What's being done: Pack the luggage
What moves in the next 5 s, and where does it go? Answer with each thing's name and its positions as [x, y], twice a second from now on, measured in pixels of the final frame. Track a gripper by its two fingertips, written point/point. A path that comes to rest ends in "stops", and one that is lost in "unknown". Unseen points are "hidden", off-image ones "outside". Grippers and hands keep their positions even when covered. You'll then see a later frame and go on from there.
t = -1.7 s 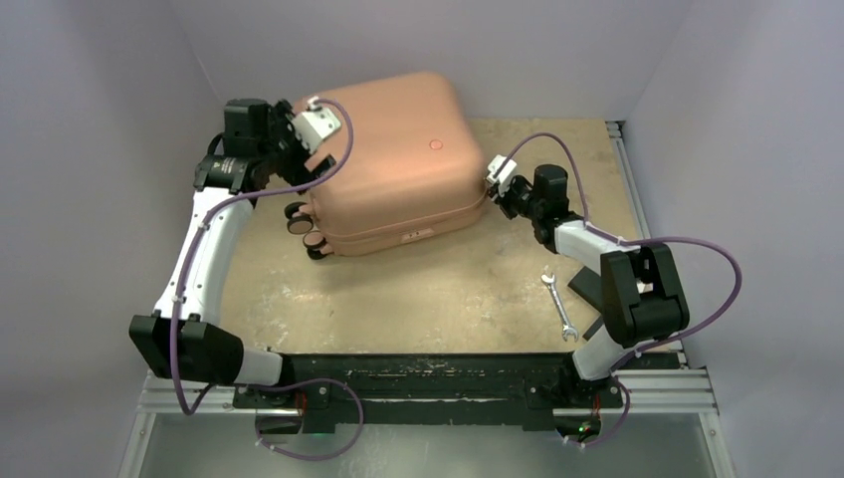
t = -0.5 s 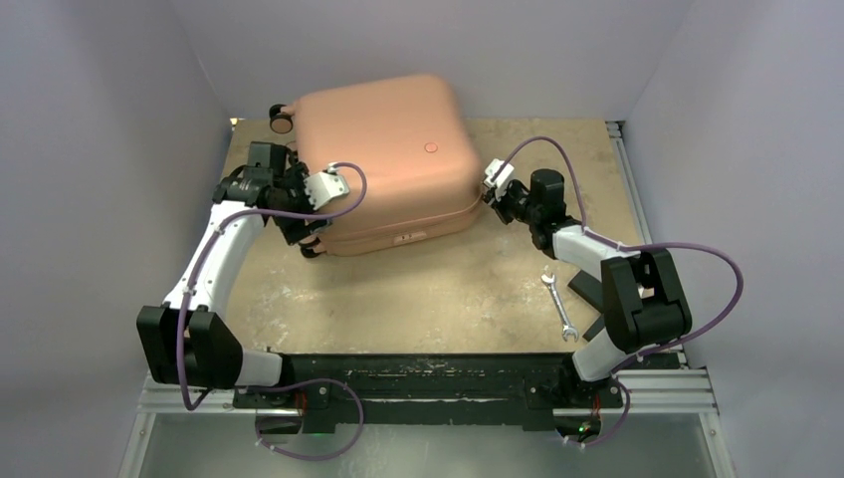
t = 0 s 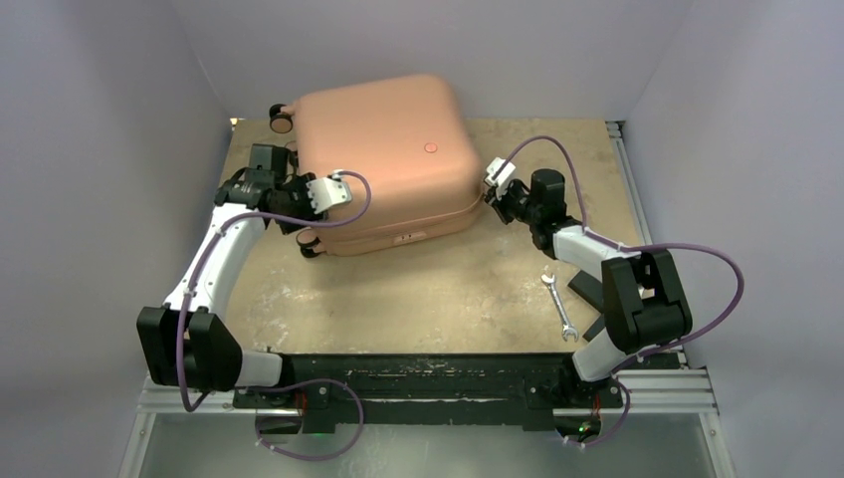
pink hard-shell suitcase: [386, 164] [385, 163] [385, 163] [385, 164] [384, 165] [382, 164] [372, 167] [362, 170] [350, 174] [336, 181] [326, 189]
robot's left gripper: [299, 204]/[305, 222] [300, 205]/[305, 224] [302, 207]/[306, 226] [297, 207]/[302, 225] [299, 209]/[303, 228] [300, 210]/[304, 229] [293, 210]/[299, 229] [248, 127]/[276, 172] [314, 56]/[349, 83] [315, 33]/[349, 47] [344, 56]/[367, 80]
robot's right gripper: [485, 197]/[486, 197] [490, 191]/[491, 191] [493, 187]/[493, 186] [495, 194]/[495, 194] [496, 179]/[496, 178] [483, 156]/[483, 156] [461, 143]/[462, 143] [454, 168]/[455, 168] [441, 187]/[441, 187] [419, 219]/[419, 219] [426, 221]/[426, 220]

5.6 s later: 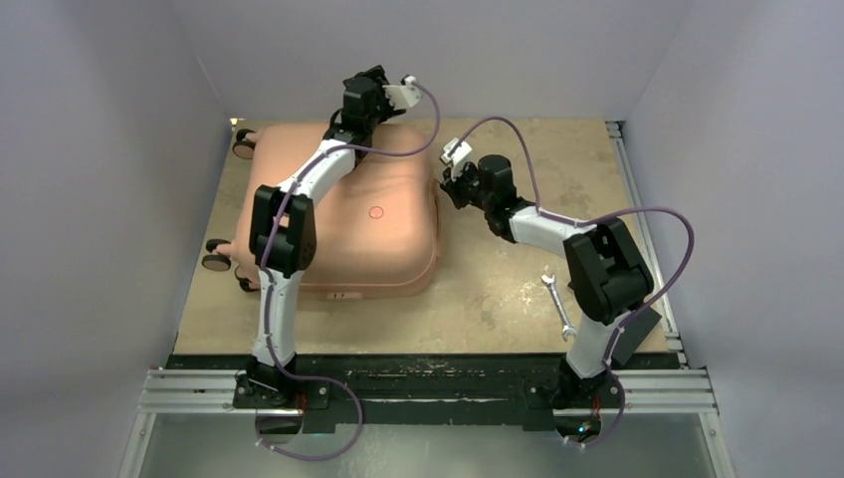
pink hard-shell suitcase: [342, 211] [352, 220] [352, 221] [352, 221] [352, 221] [353, 221] [355, 205] [382, 205] [398, 206] [407, 210] [410, 212]
robot's left gripper: [366, 79]/[379, 103] [345, 74]/[369, 104] [192, 89]/[241, 100] [192, 192]/[215, 197] [211, 196]/[230, 202] [209, 186]/[226, 189] [237, 148]/[252, 153] [299, 114]/[312, 122] [337, 106]/[349, 116] [348, 102]/[359, 113] [360, 102]/[371, 114]
robot's right gripper: [444, 183]/[444, 182] [440, 167]/[440, 166] [440, 165]/[441, 164] [439, 164]/[440, 164] [439, 164]/[439, 164] [440, 163]/[440, 163] [457, 165]/[457, 165] [487, 182]/[488, 182] [510, 204]/[541, 185] [505, 222]/[529, 198] [508, 242]/[523, 213]

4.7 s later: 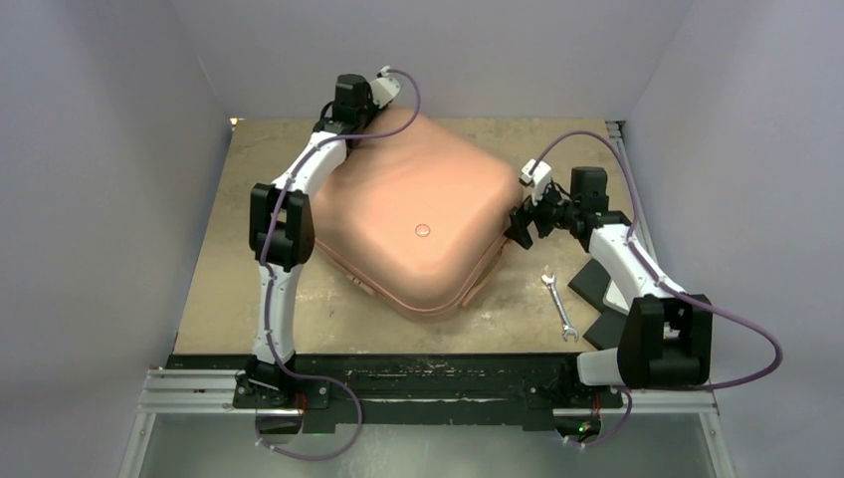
robot's left gripper: [355, 102]/[365, 113] [361, 100]/[372, 113] [358, 91]/[376, 104] [422, 94]/[442, 115] [471, 97]/[488, 118] [514, 116]/[525, 139] [528, 136]/[533, 156] [521, 143]/[526, 163] [524, 144]/[529, 164] [521, 113]/[532, 131] [510, 104]/[514, 120]
robot's right gripper: [504, 232]/[525, 207] [510, 247]/[524, 216] [518, 250]/[531, 225] [515, 250]/[527, 229] [516, 241]/[521, 232] [518, 240]/[518, 239] [519, 245]/[520, 244] [527, 242]/[528, 241] [536, 229]/[536, 229] [541, 222]/[541, 222] [541, 222]/[542, 221]

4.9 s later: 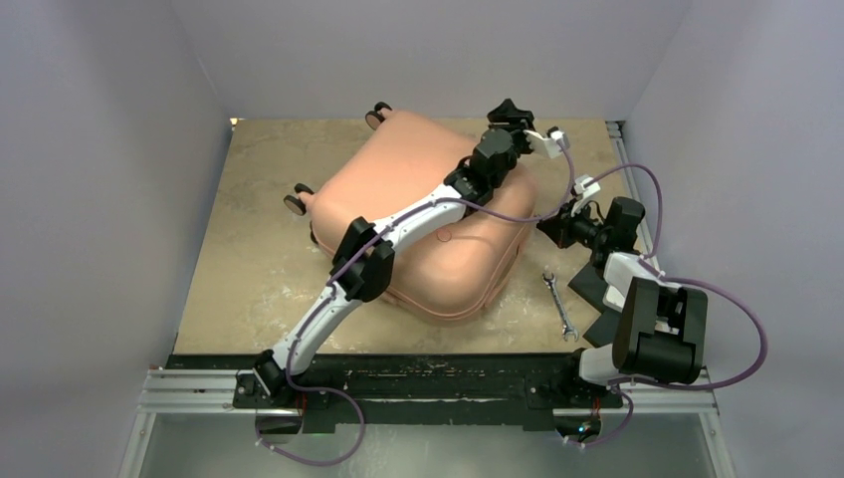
pink hard-shell suitcase: [421, 215] [421, 215] [422, 224] [428, 231] [434, 227] [434, 227] [434, 227] [434, 227] [434, 227] [434, 223] [434, 217]
robot's left gripper: [511, 101]/[517, 117] [518, 116]/[517, 133] [520, 128]/[517, 146] [532, 147]/[528, 163] [533, 148]/[530, 175] [403, 149]/[420, 189] [342, 195]/[359, 238] [312, 207]/[329, 248] [302, 196]/[325, 235] [315, 251]/[322, 295] [308, 236]/[323, 270]
robot's right gripper: [541, 222]/[542, 221] [540, 223]/[541, 223] [541, 219]/[542, 219] [536, 206]/[537, 206] [539, 189]/[543, 186] [537, 197]/[555, 178] [552, 178]/[579, 155] [602, 152]/[649, 134] [584, 164]/[625, 145] [571, 167]/[608, 143] [564, 167]/[600, 140]

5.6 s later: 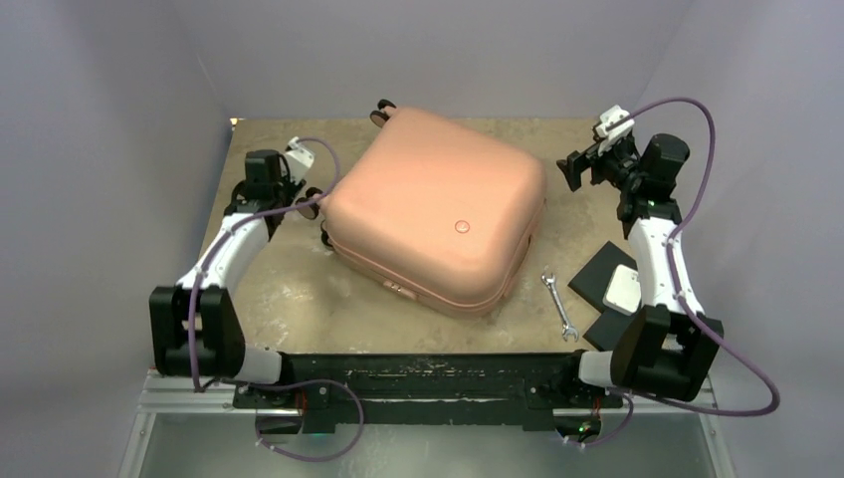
pink hard-shell suitcase: [434, 210] [434, 210] [403, 226] [372, 242] [352, 252] [352, 252] [356, 250] [365, 246] [367, 246] [402, 220] [447, 186]
robot's left gripper: [257, 186]/[276, 198] [251, 170]/[274, 179] [260, 173]/[285, 188] [279, 162]/[302, 182] [295, 183]/[317, 207] [187, 209]/[225, 215] [203, 242]/[234, 245] [235, 217]/[262, 222] [248, 214]/[274, 218] [250, 199]/[277, 202] [329, 199]/[355, 208]
robot's right gripper: [559, 161]/[594, 137] [539, 163]/[571, 148] [521, 175]/[544, 143] [454, 253]/[455, 219] [470, 276]/[471, 238] [468, 279]/[465, 238] [465, 285]/[455, 243] [457, 269]/[458, 231] [453, 258]/[461, 228] [451, 227]/[466, 205] [521, 134]/[555, 117]

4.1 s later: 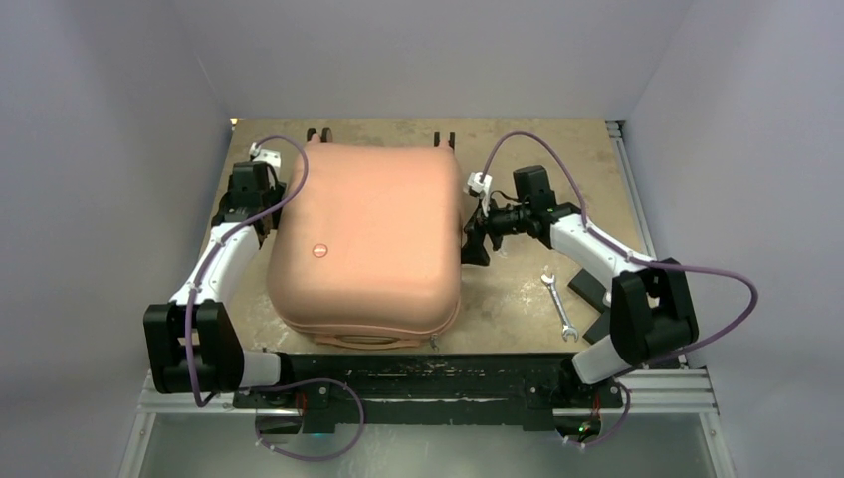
pink hard-shell suitcase: [368, 246] [413, 211] [450, 184] stops
robot's left gripper: [248, 214]/[274, 218] [259, 197]/[285, 200] [337, 202]/[364, 213] [335, 166]/[366, 179] [335, 163]/[367, 176] [336, 163]/[368, 177] [337, 165]/[369, 178] [355, 161]/[383, 180] [480, 223]/[484, 261] [494, 256]/[498, 290] [499, 266]/[502, 297]
robot's right gripper: [451, 256]/[460, 229] [463, 201]/[483, 180] [529, 141]/[565, 123] [548, 220]/[581, 194] [535, 255]/[559, 230] [538, 241]/[554, 223] [547, 230]/[547, 229] stops

